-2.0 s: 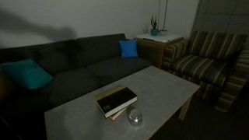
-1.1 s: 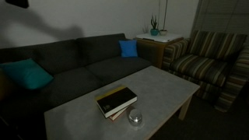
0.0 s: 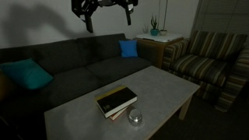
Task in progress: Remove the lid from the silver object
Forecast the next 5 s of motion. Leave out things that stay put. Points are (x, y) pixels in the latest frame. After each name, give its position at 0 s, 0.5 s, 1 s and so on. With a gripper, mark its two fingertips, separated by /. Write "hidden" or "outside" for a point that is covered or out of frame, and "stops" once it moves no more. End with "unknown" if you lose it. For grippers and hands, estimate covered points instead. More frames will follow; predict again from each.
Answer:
gripper: (130, 23)/(94, 30) (153, 43)/(132, 49) (151, 61)/(138, 66) (143, 65)/(128, 66) (137, 81)/(121, 78) (131, 82)/(116, 77) (126, 100)/(114, 91) (128, 110)/(118, 98) (127, 111)/(119, 97) (127, 110)/(121, 97) (120, 117)/(119, 105)

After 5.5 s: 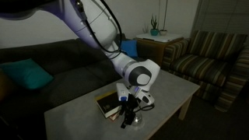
gripper: (123, 128)/(121, 116) (129, 126)/(126, 114) (139, 124)/(133, 113) (142, 123)/(134, 112) (144, 119)/(134, 111) (145, 116)/(132, 109) (144, 114)/(131, 108) (141, 119)/(128, 112) (141, 119)/(128, 112) (141, 116)/(129, 109) (141, 117)/(130, 109)

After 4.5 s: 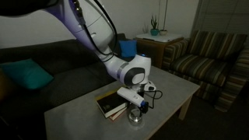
round silver lid: (135, 114) (135, 114) (135, 114) (135, 114) (135, 114) (134, 113) (132, 112) (129, 112) (129, 110) (122, 115) (115, 120)
silver container: (135, 118) (135, 118) (135, 118) (135, 118) (135, 118) (134, 118) (132, 117) (129, 117) stops
gripper: (141, 116)/(129, 108) (141, 117)/(130, 109) (142, 118)/(131, 109) (140, 118)/(132, 111) (140, 118)/(132, 111) (142, 116)/(134, 110) (137, 115)/(129, 110) (134, 116)/(125, 111) (133, 114)/(124, 110) (131, 112)/(121, 108) (121, 123)/(111, 118)

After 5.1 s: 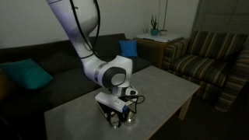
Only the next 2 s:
round silver lid: (114, 121) (114, 133) (118, 131) (118, 133) (118, 133)
gripper: (120, 125)/(110, 120) (119, 138)/(110, 133) (123, 137)/(114, 131) (125, 137)/(113, 129) (130, 136)/(117, 127)

